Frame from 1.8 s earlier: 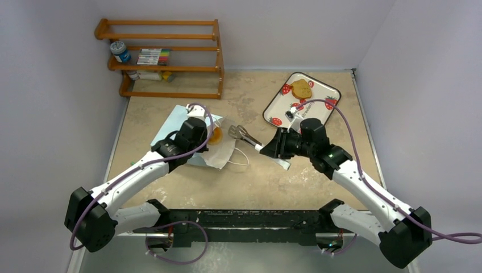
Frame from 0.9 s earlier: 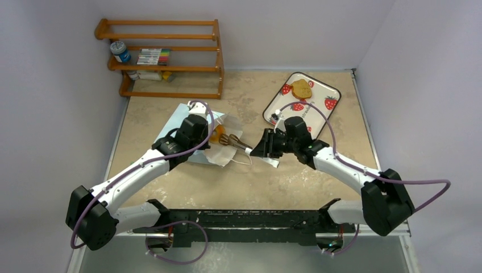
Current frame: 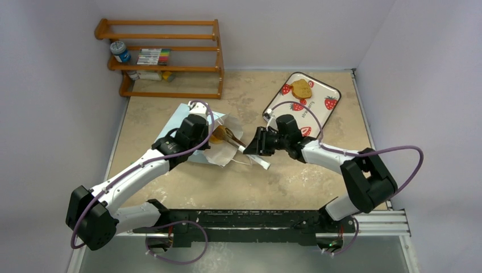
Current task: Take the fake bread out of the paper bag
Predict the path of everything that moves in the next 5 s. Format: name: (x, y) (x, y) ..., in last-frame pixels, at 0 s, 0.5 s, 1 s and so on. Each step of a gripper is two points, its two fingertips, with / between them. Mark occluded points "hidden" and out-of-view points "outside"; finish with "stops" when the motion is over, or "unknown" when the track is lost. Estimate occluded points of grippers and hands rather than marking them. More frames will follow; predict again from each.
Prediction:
white-handled metal tongs: (244, 149) (241, 147) (250, 146) (259, 144) (274, 139) (299, 124) (316, 115) (317, 113) (318, 111) (319, 114) (323, 114)
round orange bagel: (216, 134) (216, 134) (227, 129) (238, 123) (260, 115) (297, 101) (321, 95) (322, 97) (321, 97) stops
robot's right gripper: (244, 152)/(249, 153) (245, 151)/(245, 151) (248, 147)/(249, 147) (262, 147)/(264, 147) (272, 143)/(275, 144) (299, 122)/(301, 124) (315, 117)/(317, 119) (315, 113)/(318, 118) (316, 112)/(320, 118) (318, 114)/(321, 120) (321, 116)/(325, 122)

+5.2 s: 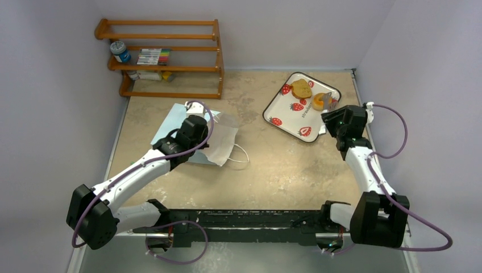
light blue paper bag: (195, 136) (194, 138) (193, 139) (194, 139) (198, 140) (207, 140) (208, 140) stops
white-handled metal tongs: (325, 113) (318, 114) (295, 124) (271, 141) (250, 157) (240, 168) (237, 165) (235, 163) (231, 160) (227, 155) (226, 152)
robot's left gripper: (203, 136)/(204, 136) (202, 138)/(203, 138) (200, 140)/(200, 140) (198, 139)/(198, 139) (206, 143)/(207, 143) (216, 145)/(216, 145) (216, 146)/(217, 146) (218, 146)/(218, 146) (219, 144)/(220, 145) (220, 144)/(220, 145) (219, 140)/(220, 141)
robot's right gripper: (323, 115)/(327, 121) (323, 114)/(327, 120) (291, 127)/(296, 130) (272, 146)/(277, 147) (252, 162)/(257, 162) (242, 171)/(247, 170) (239, 169)/(244, 168) (234, 165)/(240, 164) (232, 162)/(239, 161) (227, 157)/(234, 156) (227, 156)/(233, 155)

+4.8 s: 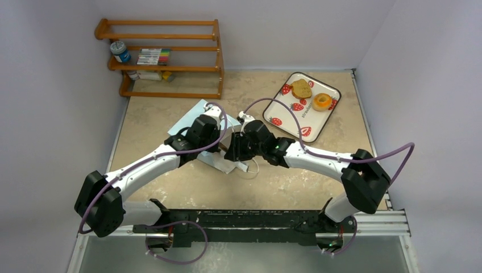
light blue paper bag: (209, 136) (207, 134) (203, 132) (198, 130) (191, 128) stops
white-handled metal tongs: (224, 152) (230, 152) (239, 156) (248, 160) (259, 161) (270, 145) (276, 129) (279, 127) (281, 127) stops
long orange-topped bread roll: hidden hidden hidden (224, 134) (240, 131) (263, 116) (271, 105) (274, 104) (279, 104) (282, 104) (284, 104)
robot's left gripper: (219, 143)/(220, 143) (218, 135)/(219, 135) (215, 133)/(216, 133) (206, 128)/(207, 128) (199, 126)/(200, 125) (201, 129)/(201, 129) stops
robot's right gripper: (226, 156)/(232, 155) (232, 155)/(237, 154) (241, 159)/(247, 159) (249, 162)/(255, 162) (260, 163)/(265, 163) (271, 147)/(277, 149) (279, 125)/(284, 128) (278, 130)/(283, 133) (281, 130)/(285, 133) (279, 130)/(285, 135) (282, 132)/(288, 137)

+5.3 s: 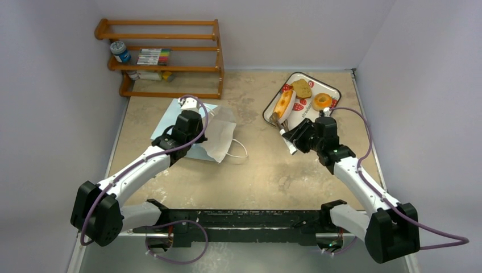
light blue paper bag: (194, 131) (194, 131) (194, 131) (195, 132) (198, 133) (199, 133) (202, 135) (206, 137) (209, 140) stops
white-handled metal tongs: (283, 133) (286, 135) (288, 137) (291, 139) (288, 138) (278, 142) (263, 148) (247, 154) (233, 159) (228, 160) (224, 161)
robot's left gripper: (202, 131)/(203, 131) (202, 131)/(203, 131) (202, 131)/(203, 131) (203, 131)/(204, 131) (206, 132)/(206, 132) (206, 134)/(207, 134) (210, 133)/(210, 133) (210, 137)/(211, 137) stops
robot's right gripper: (284, 135)/(290, 140) (286, 137)/(292, 142) (288, 139)/(294, 144) (291, 142)/(297, 147) (290, 141)/(296, 144) (282, 142)/(287, 143) (262, 156)/(267, 156) (246, 161)/(251, 161) (235, 161)/(239, 161) (229, 163)/(234, 163) (225, 164)/(229, 165)

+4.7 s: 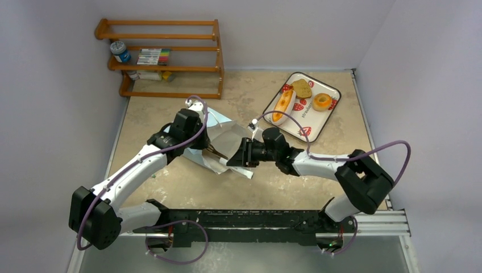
robot's right gripper: (227, 164)/(232, 165) (225, 164)/(228, 164) (229, 159)/(232, 160) (238, 160)/(242, 161) (235, 163)/(240, 164) (231, 164)/(235, 165) (237, 160)/(242, 161) (236, 160)/(240, 162) (231, 159)/(235, 163) (225, 153)/(228, 157) (221, 157)/(221, 157)

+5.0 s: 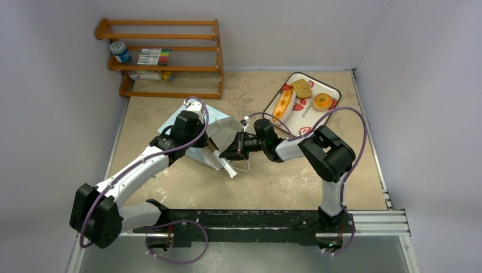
light blue paper bag: (204, 136) (201, 134) (196, 131) (195, 130) (196, 129) stops
white-handled metal tongs: (218, 155) (230, 155) (240, 154) (262, 140) (290, 124) (300, 122) (303, 127) (303, 128) (306, 132) (311, 133) (314, 130)
brown bread slice: hidden (215, 136) (222, 131) (255, 113) (295, 100) (305, 101) (303, 112) (301, 114) (299, 117) stops
robot's right gripper: (221, 157)/(221, 157) (229, 158)/(229, 158) (242, 158)/(242, 158) (262, 146)/(262, 146) (289, 129)/(289, 129) (300, 124)/(300, 124) (301, 130)/(303, 134) (302, 130)/(306, 135) (306, 132)/(310, 138) (310, 134)/(314, 140) (312, 135)/(316, 141)

